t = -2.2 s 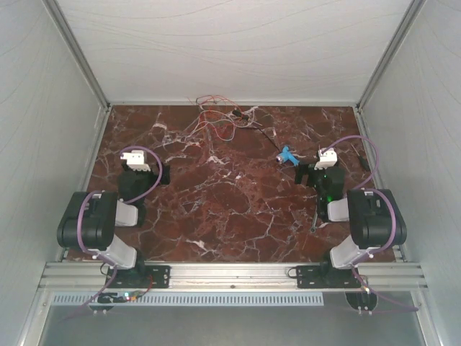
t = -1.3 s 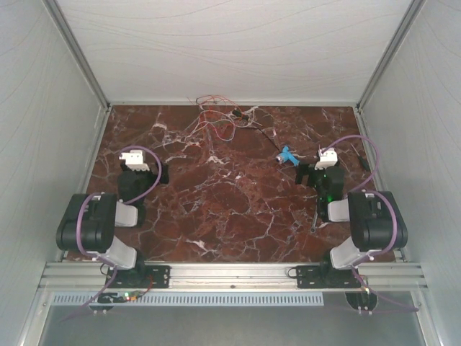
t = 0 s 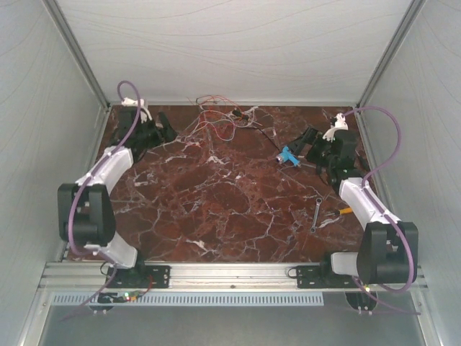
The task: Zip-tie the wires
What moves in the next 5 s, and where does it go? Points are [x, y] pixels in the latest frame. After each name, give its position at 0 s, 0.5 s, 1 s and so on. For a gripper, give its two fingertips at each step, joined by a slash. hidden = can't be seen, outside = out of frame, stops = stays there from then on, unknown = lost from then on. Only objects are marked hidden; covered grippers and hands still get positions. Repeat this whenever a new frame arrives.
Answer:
long red wire: [210, 118] [210, 118] [210, 118] [202, 117] [176, 106] [152, 90] [153, 97] [178, 117] [179, 117] [169, 105] [163, 97]
orange wire: [215, 110] [215, 110] [215, 110] [211, 112] [192, 124] [173, 146] [173, 169] stops
white wire: [219, 123] [219, 123] [219, 123] [213, 125] [192, 129] [172, 138] [171, 154] stops
short red wire: [222, 123] [222, 123] [222, 123] [218, 123] [201, 124] [185, 131] [186, 141] stops
robot's left gripper: [156, 141]/[176, 134] [169, 149]/[186, 146] [177, 149]/[177, 149] [158, 123]/[158, 123] [123, 65]/[123, 64] outside [118, 0]/[119, 0] [147, 63]/[147, 63] [140, 62]/[140, 62] [116, 9]/[116, 8] [118, 9]/[118, 9]
robot's right gripper: [289, 144]/[308, 151] [288, 145]/[307, 152] [288, 144]/[307, 151] [287, 146]/[306, 153] [286, 145]/[305, 152] [279, 146]/[298, 150] [261, 154]/[280, 150] [198, 178]/[213, 158] [186, 159]/[205, 142] [182, 143]/[201, 127] [187, 134]/[189, 133]

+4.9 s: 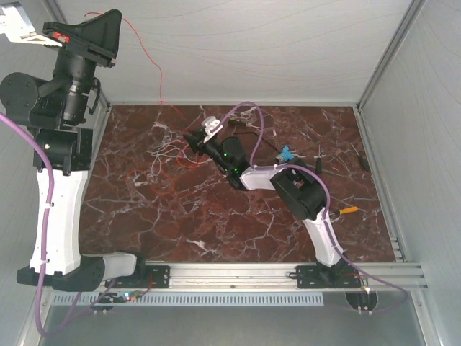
long red wire: [163, 97] [165, 107] [183, 130] [205, 159] [211, 193] [214, 209] [214, 214] [215, 220] stops
robot's left gripper: [118, 9]/[118, 9] [112, 11]/[113, 11] [136, 79]/[136, 79] [151, 145]/[152, 144] [154, 186]/[155, 186] [158, 220]/[158, 220] [159, 222]/[160, 221] [157, 226]/[162, 218] [149, 229]/[162, 207] [137, 199]/[154, 178] [127, 161]/[154, 157]
robot's right gripper: [184, 134]/[189, 130] [194, 131]/[195, 130] [237, 96]/[239, 95] [277, 160]/[278, 159] [279, 217]/[281, 216] [283, 223]/[285, 223] [283, 223]/[286, 222] [276, 222]/[288, 219] [266, 212]/[290, 207] [261, 193]/[288, 189] [257, 189]/[283, 183]

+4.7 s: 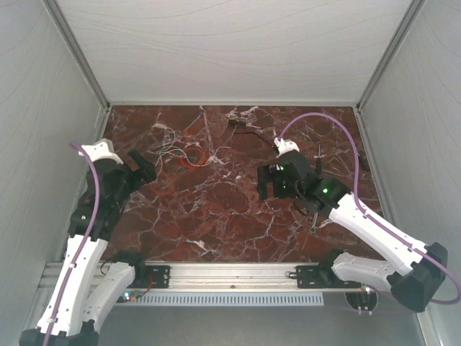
robot's left gripper: [129, 176]/[153, 164] [133, 154]/[159, 155] [116, 167]/[140, 164] [120, 183]/[135, 181] [126, 182]/[126, 182] [115, 159]/[115, 158] [98, 139]/[98, 138] [68, 33]/[68, 32] [115, 144]/[132, 133] [133, 160]/[141, 146] [141, 163]/[146, 150]
robot's right gripper: [258, 188]/[285, 182] [254, 193]/[279, 186] [249, 199]/[273, 192] [250, 202]/[273, 195] [250, 202]/[273, 195] [245, 205]/[268, 198] [238, 206]/[260, 199] [227, 191]/[249, 181] [229, 197]/[250, 187] [230, 201]/[251, 192] [234, 207]/[255, 198]

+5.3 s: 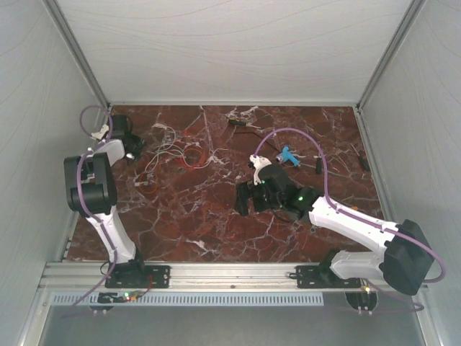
orange wire: [173, 165] [173, 165] [168, 154] [162, 128] [158, 104] [155, 101] [153, 95] [156, 86] [159, 77] [160, 70] [184, 102]
robot's left gripper: [141, 155]/[145, 146] [143, 152]/[143, 152] [112, 114]/[112, 114] [81, 13]/[82, 13] outside outside outside outside outside [103, 26]/[103, 25] [102, 54]/[102, 54]
robot's right gripper: [235, 207]/[257, 198] [236, 210]/[257, 201] [236, 210]/[257, 201] [233, 203]/[255, 194] [224, 188]/[243, 172] [191, 177]/[203, 157] [171, 154]/[181, 135] [170, 134]/[171, 133] [176, 111]/[177, 110] [194, 21]/[196, 20] [220, 79]/[222, 78]

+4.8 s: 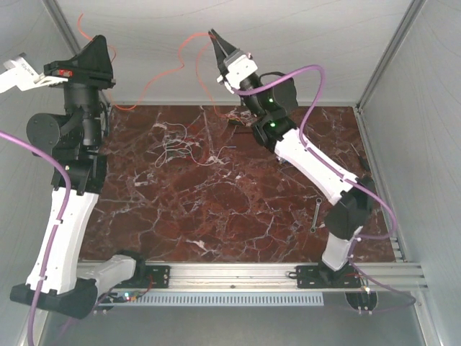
orange wire: [170, 74] [203, 140] [217, 178] [223, 208] [222, 223] [224, 229] [225, 228] [227, 221] [228, 213] [227, 207] [227, 206]
robot's left gripper: [100, 34]/[100, 34] [140, 92]/[140, 92] [170, 149]/[170, 149] [163, 181]/[163, 181] [157, 204]/[157, 204] [154, 213]/[154, 213] [152, 206]/[152, 206] [150, 192]/[150, 192] [143, 202]/[154, 183] [136, 199]/[150, 177] [122, 174]/[142, 155]
robot's right gripper: [210, 31]/[212, 29] [265, 111]/[266, 110] [290, 167]/[292, 166] [289, 198]/[291, 198] [283, 222]/[284, 221] [277, 221]/[279, 220] [277, 210]/[279, 209] [273, 201]/[275, 201] [266, 204]/[281, 203] [261, 190]/[287, 189] [272, 177]/[299, 177]

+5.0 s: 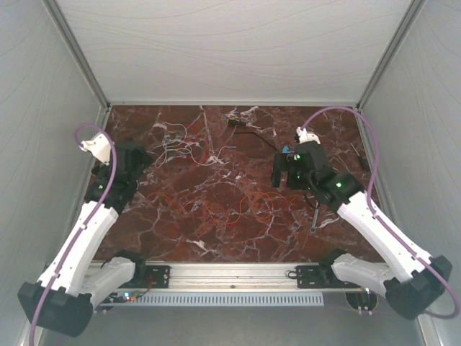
white wire: [183, 148] [183, 148] [183, 148] [183, 148] [183, 148] [183, 148] [180, 146] [163, 141] [153, 129] [177, 102] [196, 115]
short red wire: [196, 141] [196, 141] [196, 141] [196, 141] [196, 141] [196, 141] [195, 141] [187, 141] [171, 143] [195, 144] [222, 178]
robot's left gripper: [121, 174]/[142, 155] [130, 154]/[158, 148] [142, 148]/[165, 145] [139, 158]/[160, 156] [152, 164]/[161, 164] [157, 164]/[158, 164] [155, 156]/[155, 156] [136, 128]/[136, 128] [131, 72]/[132, 72] outside [189, 50]/[190, 50]
robot's right gripper: [272, 177]/[300, 177] [279, 176]/[306, 175] [281, 180]/[308, 178] [280, 182]/[306, 180] [280, 183]/[306, 181] [280, 185]/[306, 183] [278, 186]/[304, 183] [275, 186]/[301, 183] [268, 186]/[293, 183] [264, 184]/[287, 181] [262, 190]/[283, 184]

